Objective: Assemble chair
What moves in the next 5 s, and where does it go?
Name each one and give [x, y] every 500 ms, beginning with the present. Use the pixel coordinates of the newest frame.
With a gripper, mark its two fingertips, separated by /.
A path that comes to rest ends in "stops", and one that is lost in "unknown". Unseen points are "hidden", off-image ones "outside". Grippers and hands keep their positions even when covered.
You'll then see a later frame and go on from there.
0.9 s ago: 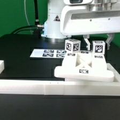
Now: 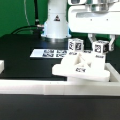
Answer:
white tagged cube nut: [101, 47] [103, 47] [105, 47] [105, 47] [105, 47] [105, 47] [105, 47] [104, 47] [100, 47] [96, 47] [96, 47]
white tagged cube nut: [76, 45] [78, 45] [80, 45] [80, 45] [80, 45] [80, 45] [79, 45] [79, 44] [77, 44] [76, 43] [76, 43]
white chair assembly: [84, 65] [86, 64] [88, 64] [88, 64] [88, 64] [88, 64] [88, 65] [86, 64] [82, 63] [78, 61] [78, 61]
gripper: [98, 49]/[108, 50] [104, 48]/[112, 50] [100, 47]/[119, 50] [96, 47]/[119, 48] [97, 48]/outside [96, 50]/[114, 47] [100, 49]/[109, 48] [99, 48]/[109, 49] [96, 49]/[105, 50] [93, 48]/[101, 50] [91, 39]/[110, 42]

